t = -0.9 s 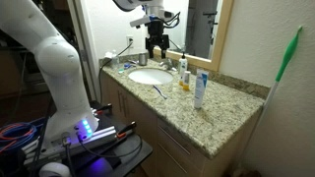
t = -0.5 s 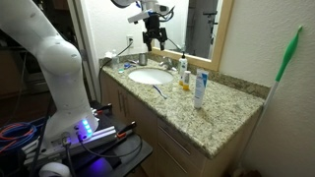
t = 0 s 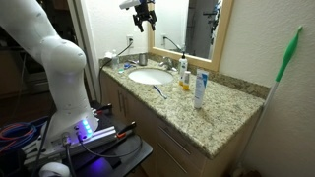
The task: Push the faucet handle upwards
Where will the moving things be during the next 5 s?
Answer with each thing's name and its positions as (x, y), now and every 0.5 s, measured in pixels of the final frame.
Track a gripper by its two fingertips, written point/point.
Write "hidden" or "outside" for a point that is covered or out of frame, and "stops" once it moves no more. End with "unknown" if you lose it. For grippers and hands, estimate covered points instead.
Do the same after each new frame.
gripper: (154, 30)/(143, 32) (154, 41)/(144, 40) (159, 46)/(150, 43) (163, 49)/(155, 46) (165, 52)/(157, 49) (166, 58)/(159, 55) (167, 58)/(160, 55) (166, 59)/(161, 56) (165, 59)/(163, 58) (168, 55)/(166, 54) (169, 37)/(166, 35)

